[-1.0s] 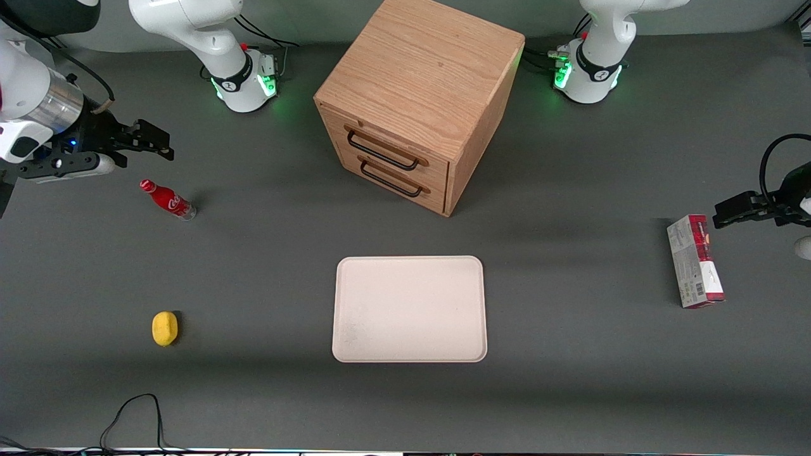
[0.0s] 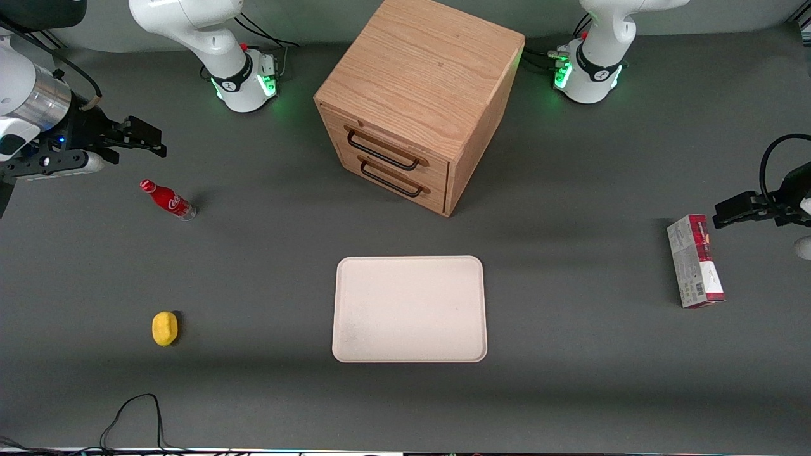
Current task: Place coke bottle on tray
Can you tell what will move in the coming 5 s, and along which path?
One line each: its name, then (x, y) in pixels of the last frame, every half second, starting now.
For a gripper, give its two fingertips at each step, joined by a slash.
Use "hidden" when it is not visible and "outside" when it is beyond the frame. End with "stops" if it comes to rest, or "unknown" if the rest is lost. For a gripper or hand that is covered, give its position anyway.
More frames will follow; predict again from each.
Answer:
red coke bottle: (170, 200) (170, 200) (170, 200) (170, 200) (170, 200) (170, 200) (170, 200) (170, 199) (170, 198) (168, 197) (141, 191)
gripper: (120, 159)/(164, 153) (120, 162)/(164, 156) (64, 155)/(108, 150) (36, 140)/(79, 135) (87, 161)/(124, 155) (117, 179)/(151, 174) (128, 191)/(162, 187) (132, 191)/(161, 188) (146, 188)/(158, 187) (146, 185)/(157, 183) (113, 178)/(126, 176)

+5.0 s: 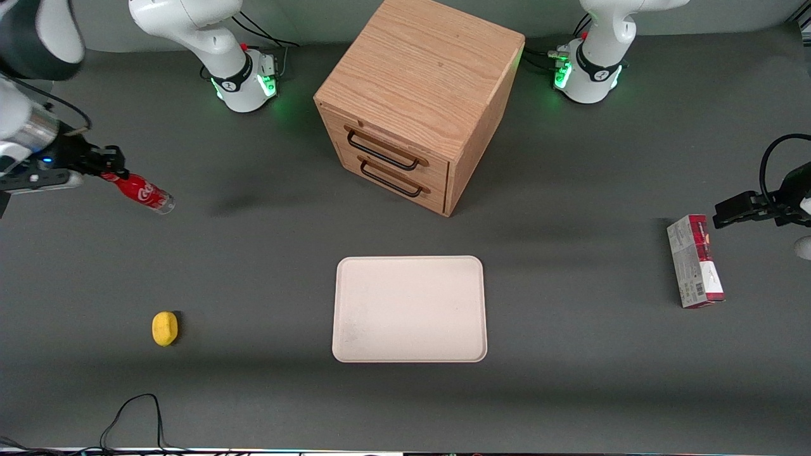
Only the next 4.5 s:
red coke bottle: (141, 191) (144, 225) (260, 277) (303, 309) (331, 330) (341, 335) (345, 334) stops
gripper: (113, 178)/(126, 176) (108, 214)/(124, 214) (236, 270)/(250, 272) (288, 304)/(301, 307) (314, 318)/(326, 321) (322, 321)/(335, 324) (324, 320)/(342, 325) (315, 317)/(353, 325) (301, 319)/(340, 330) (172, 278)/(215, 281)

